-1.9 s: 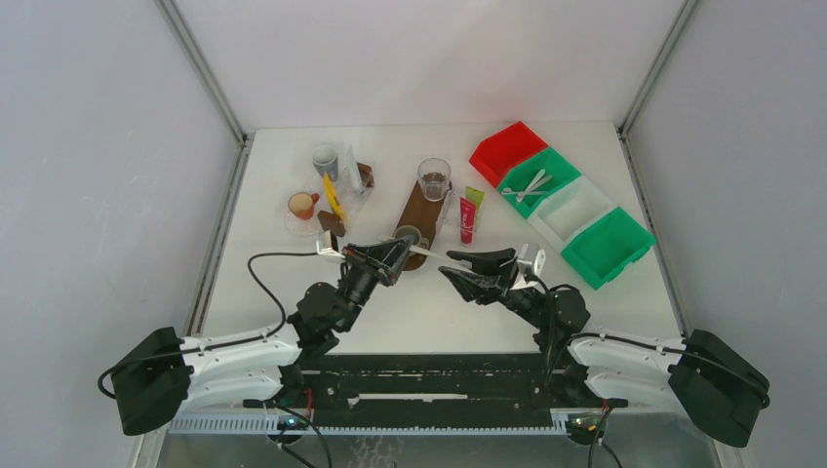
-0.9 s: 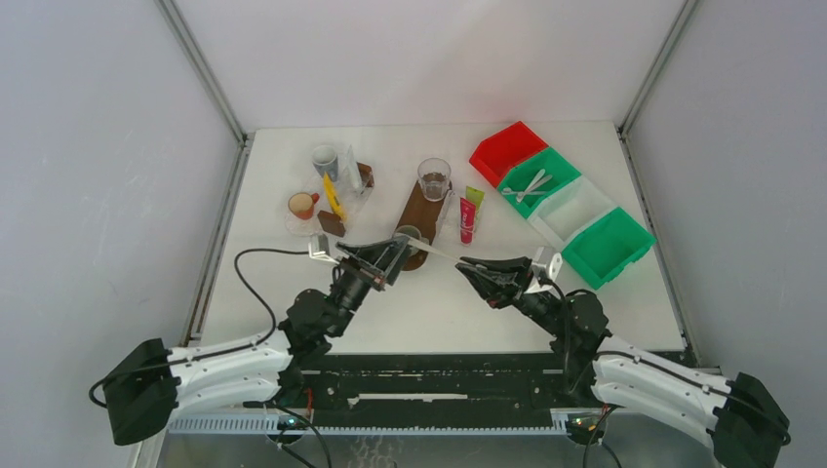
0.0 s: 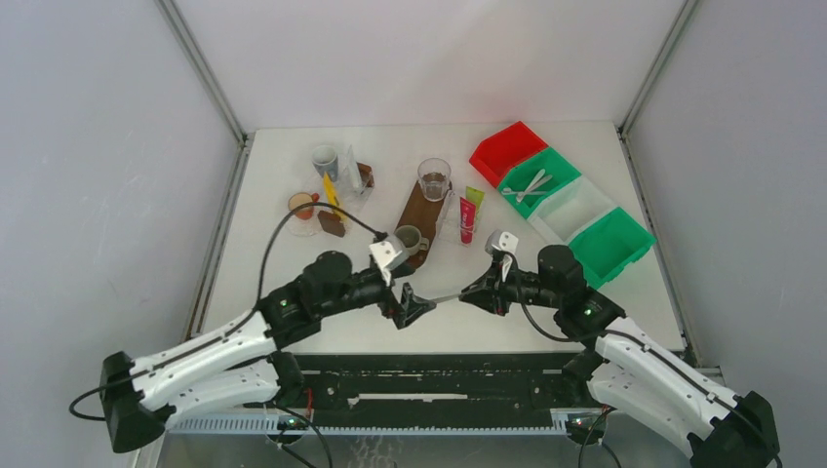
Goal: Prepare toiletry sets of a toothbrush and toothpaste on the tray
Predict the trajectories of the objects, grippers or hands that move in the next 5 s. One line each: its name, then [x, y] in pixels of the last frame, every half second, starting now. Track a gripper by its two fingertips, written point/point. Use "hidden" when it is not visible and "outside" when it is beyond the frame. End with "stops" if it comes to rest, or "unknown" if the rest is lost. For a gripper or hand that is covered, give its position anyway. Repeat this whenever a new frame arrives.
grey-white toothbrush: [454, 296] [453, 304] [446, 315] [443, 312] [422, 276] [415, 260] [417, 265] [417, 274] [416, 283] [414, 285] [390, 258]
robot's left gripper: [415, 270]/[435, 302] [448, 295]/[454, 318] [454, 315]/[455, 320] [453, 311]/[453, 311] [429, 270]/[429, 270] [420, 250]/[420, 250] [426, 255]/[427, 255] [418, 253]/[426, 262] [422, 273]/[423, 276] [422, 270]/[422, 270] [392, 242]/[392, 242]
robot's right gripper: [460, 295]/[461, 293] [460, 302]/[461, 300] [459, 307]/[459, 305] [459, 310]/[463, 289] [450, 309]/[456, 285] [423, 307]/[430, 288] [418, 284]/[418, 284] [417, 298]/[417, 298] [420, 302]/[420, 302] [420, 305]/[420, 305] [440, 293]/[447, 271]

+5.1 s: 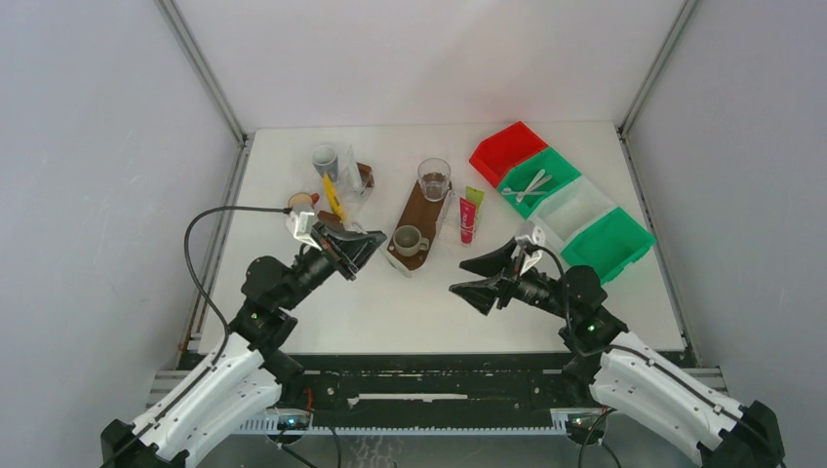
grey-white toothbrush: [384, 251] [392, 225] [400, 201] [408, 183] [416, 166] [423, 153] [425, 160] [428, 164] [430, 168] [425, 178] [425, 177]
robot's left gripper: [383, 232]/[383, 232] [384, 204]/[384, 204] [397, 181]/[397, 181] [406, 140]/[406, 140] [415, 127]/[415, 127] [420, 136]/[420, 136] [421, 139]/[421, 139] [422, 144]/[424, 143] [421, 148]/[427, 146] [394, 149]/[421, 143] [365, 149]/[396, 154]
robot's right gripper: [450, 285]/[459, 263] [468, 274]/[482, 258] [484, 265]/[499, 254] [488, 263]/[503, 253] stops

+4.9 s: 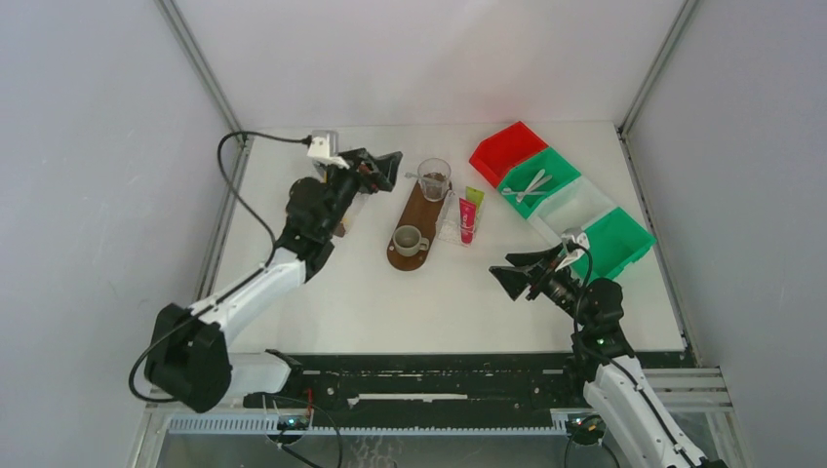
pink toothbrush: [531, 185] [531, 185] [531, 185] [531, 185] [531, 185] [531, 185] [531, 186] [530, 186] [525, 181] [510, 166] [495, 150]
robot's left gripper: [366, 149]/[399, 152] [380, 126]/[400, 146] [405, 155]/[426, 179] [406, 168]/[428, 193] stops
robot's right gripper: [492, 265]/[507, 254] [498, 193]/[522, 187] [506, 166]/[533, 165] [522, 173]/[539, 176] [525, 173]/[536, 181] [529, 177]/[539, 189] [524, 184]/[532, 195] [526, 189]/[526, 190] [529, 185]/[529, 185] [527, 180]/[527, 180] [505, 168]/[505, 168]

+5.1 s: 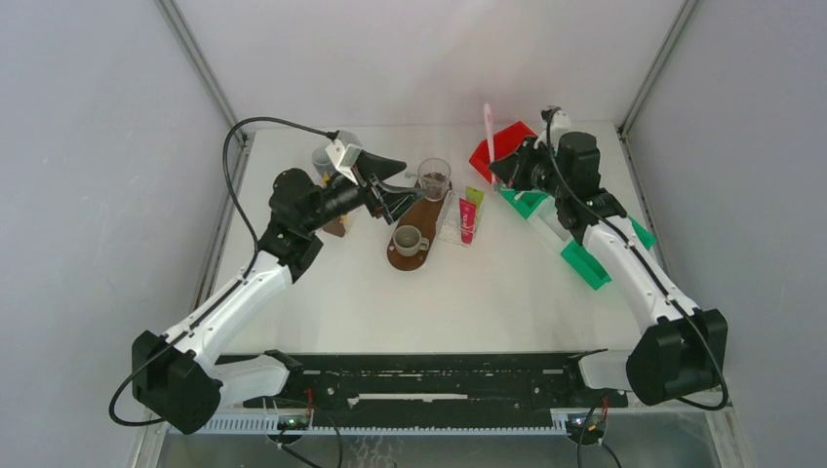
pink toothbrush: [491, 146] [452, 152] [433, 158] [420, 166] [395, 161] [377, 154] [373, 154] [373, 155] [372, 157] [387, 155] [463, 132]
robot's left gripper: [407, 165]/[425, 189] [399, 151]/[414, 162] [413, 152]/[420, 153] [422, 155]/[422, 155] [395, 145]/[396, 145] [373, 138]/[374, 137] [369, 140]/[370, 140] [371, 143]/[371, 143] [368, 144]/[369, 144] [363, 142]/[380, 148] [363, 145]/[385, 155]
robot's right gripper: [493, 166]/[493, 166] [458, 179]/[458, 179] [447, 185]/[447, 185] [434, 188]/[434, 188] [429, 198]/[453, 165] [420, 169]/[440, 163] [393, 159]/[399, 185] [387, 159]/[386, 175] [383, 157]/[383, 157] [394, 155]/[394, 155] [476, 124]/[476, 124]

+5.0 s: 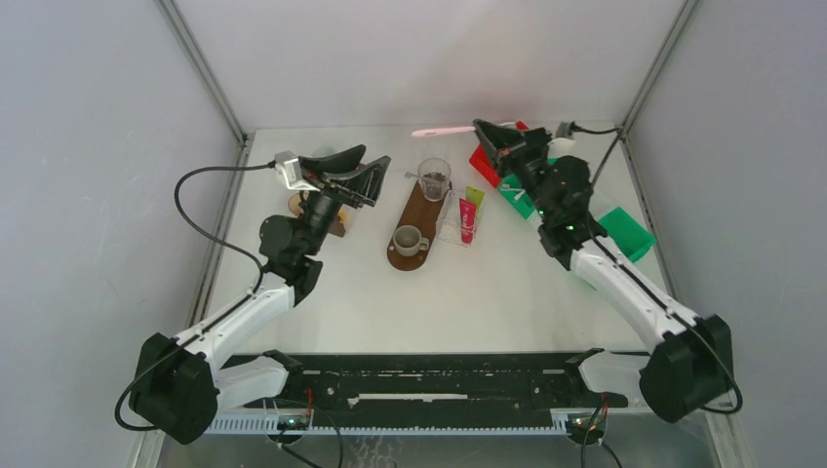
pink toothbrush: [463, 129] [465, 167] [432, 206] [418, 215] [411, 215] [405, 216] [403, 217] stops
robot's left gripper: [363, 145]/[386, 155] [349, 151]/[373, 155] [333, 153]/[359, 154] stops
robot's right gripper: [473, 125]/[473, 125] [462, 165]/[462, 165] [425, 210]/[425, 210] [405, 201]/[405, 201] [399, 202]/[399, 202] [403, 210]/[403, 210] [399, 209]/[400, 208] [403, 215]/[405, 213] [401, 216]/[404, 214] [402, 218]/[405, 216] [435, 192]/[455, 180]

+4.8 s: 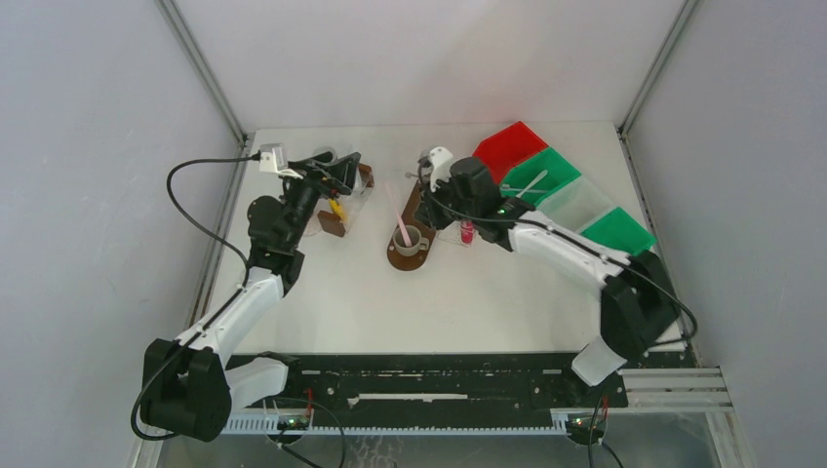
white toothbrush: [531, 185] [531, 185] [531, 185] [531, 185] [530, 185] [529, 183] [523, 169] [494, 149] [437, 149] [440, 173] [445, 199]
robot's left gripper: [331, 152]/[356, 153] [332, 151]/[357, 153] [333, 150]/[358, 152] [333, 150]/[358, 152] [333, 150]/[358, 152] [333, 149]/[358, 151] [332, 149]/[357, 151] [343, 150]/[363, 153] [379, 147]/[382, 147] [402, 173]/[411, 173] [420, 207]/[436, 207]
robot's right gripper: [416, 214]/[419, 212] [507, 165]/[529, 170] [523, 172]/[532, 180] [521, 184]/[528, 192] [519, 189]/[525, 197] [520, 194]/[520, 194] [525, 175]/[525, 175] [487, 168]/[487, 168] [454, 181]/[454, 181] [450, 203]/[450, 203] [459, 240]/[459, 240]

